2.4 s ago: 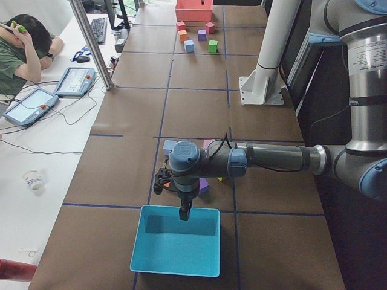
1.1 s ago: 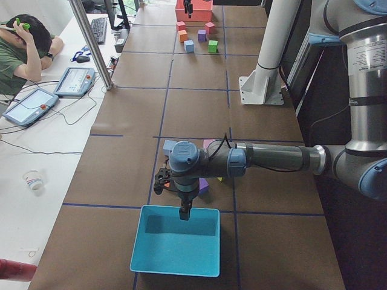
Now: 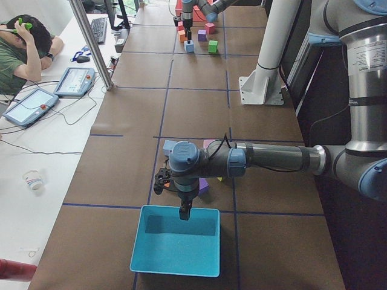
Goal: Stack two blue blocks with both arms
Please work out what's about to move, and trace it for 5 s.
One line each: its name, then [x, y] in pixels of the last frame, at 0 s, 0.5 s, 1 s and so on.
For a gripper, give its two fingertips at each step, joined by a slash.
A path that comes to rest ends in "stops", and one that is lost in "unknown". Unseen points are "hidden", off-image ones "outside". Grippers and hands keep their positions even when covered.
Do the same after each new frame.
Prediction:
light blue block: [189, 47] [187, 48] [186, 50] [184, 51] [182, 65] [180, 79] [180, 85] stops
robot's left gripper: [187, 216]/[192, 194] [187, 216]/[192, 194] [187, 216]/[192, 194] [189, 213]/[194, 191] [190, 213]/[194, 191] [190, 213]/[194, 191] [190, 213]/[194, 191] [189, 212]/[194, 190] [179, 206]/[187, 185] [168, 194]/[176, 173] [165, 173]/[170, 154]
robot's right gripper: [189, 45]/[187, 39] [189, 49]/[187, 43] [191, 51]/[189, 46] [186, 54]/[185, 51] [179, 71]/[180, 66] [178, 87]/[180, 81] [180, 90]/[181, 83] [175, 84]/[177, 75] [169, 59]/[170, 51] [173, 27]/[171, 21] [189, 7]/[184, 2]

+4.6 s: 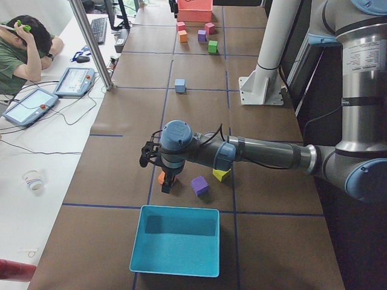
light blue block: hidden hidden hidden [170, 148] [170, 148] [170, 147] [169, 143] [168, 113] [170, 90] [176, 78] [178, 75]
robot's left gripper: [167, 189]/[174, 168] [166, 169]/[171, 150] [170, 155]/[175, 139] [170, 148]/[174, 134] [168, 153]/[173, 140] [173, 156]/[177, 143] [173, 151]/[176, 143] [167, 124]/[170, 117] [175, 91]/[177, 85] [182, 80]/[183, 75] [182, 82]/[183, 77]
robot's right gripper: [176, 20]/[173, 15] [195, 3]/outside [207, 0]/outside stops

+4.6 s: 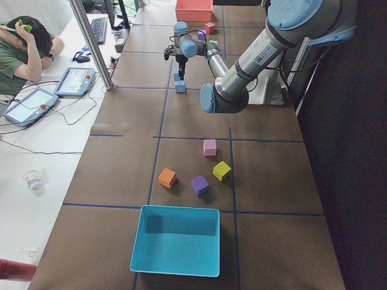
robot's left gripper: [182, 80]/[183, 75] [182, 83]/[183, 78] [181, 84]/[183, 76] [177, 79]/[179, 69] [167, 95]/[172, 85] [153, 138]/[163, 124] [172, 190]/[179, 171] [184, 212]/[189, 190] stops

